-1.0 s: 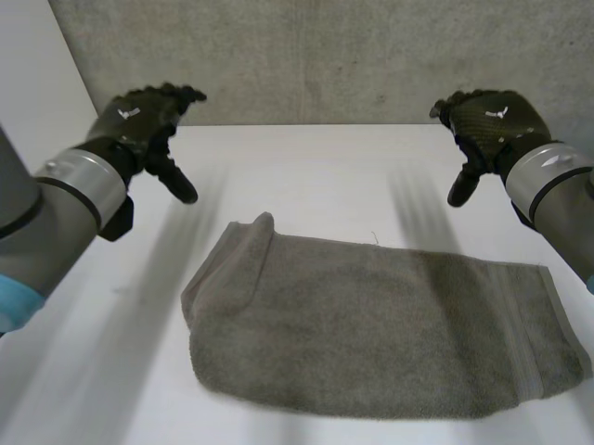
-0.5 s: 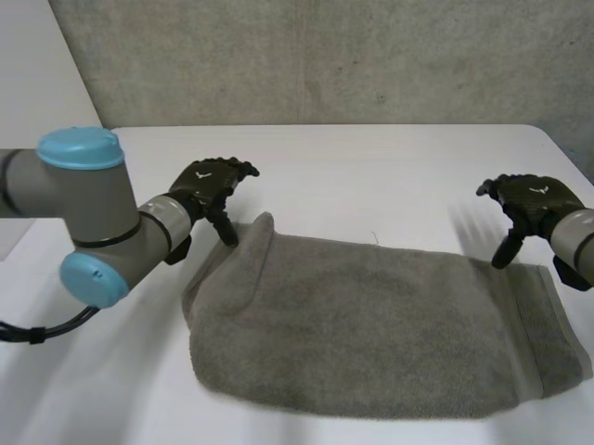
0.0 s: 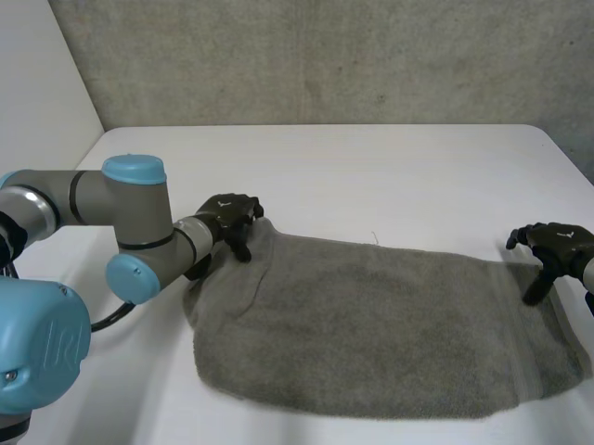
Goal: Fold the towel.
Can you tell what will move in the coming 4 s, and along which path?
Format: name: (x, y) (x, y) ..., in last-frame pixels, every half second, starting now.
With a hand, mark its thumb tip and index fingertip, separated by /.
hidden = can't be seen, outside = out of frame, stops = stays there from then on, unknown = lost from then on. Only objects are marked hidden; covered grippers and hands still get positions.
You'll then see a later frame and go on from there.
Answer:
gray towel: (374, 324) (371, 316) (364, 296) (345, 175) (319, 74) (304, 213) (320, 248) (313, 259) (311, 249)
left robot hand: (246, 259)/(261, 215) (241, 219)/(253, 192) (227, 182)/(239, 159) (184, 108)/(192, 88) (136, 80)/(142, 64) (160, 242)/(165, 225) (125, 252)/(134, 235) (148, 240)/(158, 222) (154, 224)/(164, 208)
right robot hand: (527, 301)/(509, 247) (523, 295)/(514, 264) (524, 259)/(518, 242) (514, 139)/(510, 122) (504, 77)/(497, 61) (461, 231)/(451, 213) (533, 244)/(521, 225) (480, 215)/(467, 197) (468, 213)/(456, 194)

